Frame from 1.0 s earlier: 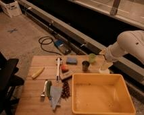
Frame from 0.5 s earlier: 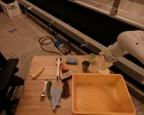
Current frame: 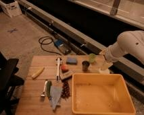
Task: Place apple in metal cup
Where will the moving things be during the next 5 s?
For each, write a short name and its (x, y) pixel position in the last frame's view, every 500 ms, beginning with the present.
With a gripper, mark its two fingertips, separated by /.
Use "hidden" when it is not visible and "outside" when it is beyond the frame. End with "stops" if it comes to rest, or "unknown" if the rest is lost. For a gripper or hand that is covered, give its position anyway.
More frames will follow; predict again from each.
robot's right gripper: (102, 70)/(100, 54) (102, 70)/(100, 54) (102, 70)/(100, 54) (101, 70)/(99, 55) (88, 70)/(84, 55) (79, 69)/(75, 55) (77, 70)/(74, 56) (70, 71)/(66, 59) (65, 69)/(62, 57) (65, 69)/(62, 57) (66, 71)/(63, 59)

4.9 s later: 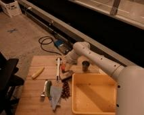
red apple: (65, 68) (65, 68) (65, 68) (65, 67) (66, 64) (73, 58) (84, 58) (86, 60) (86, 62) stops
robot's right gripper: (66, 70)/(63, 59) (65, 71)/(63, 60) (64, 72)/(62, 62) (63, 70)/(62, 65) (64, 65)/(64, 64) (72, 59)/(72, 59) (84, 58)/(84, 57) (85, 61)/(86, 60) (84, 68)/(86, 57) (84, 68)/(87, 56) (84, 68)/(87, 55)

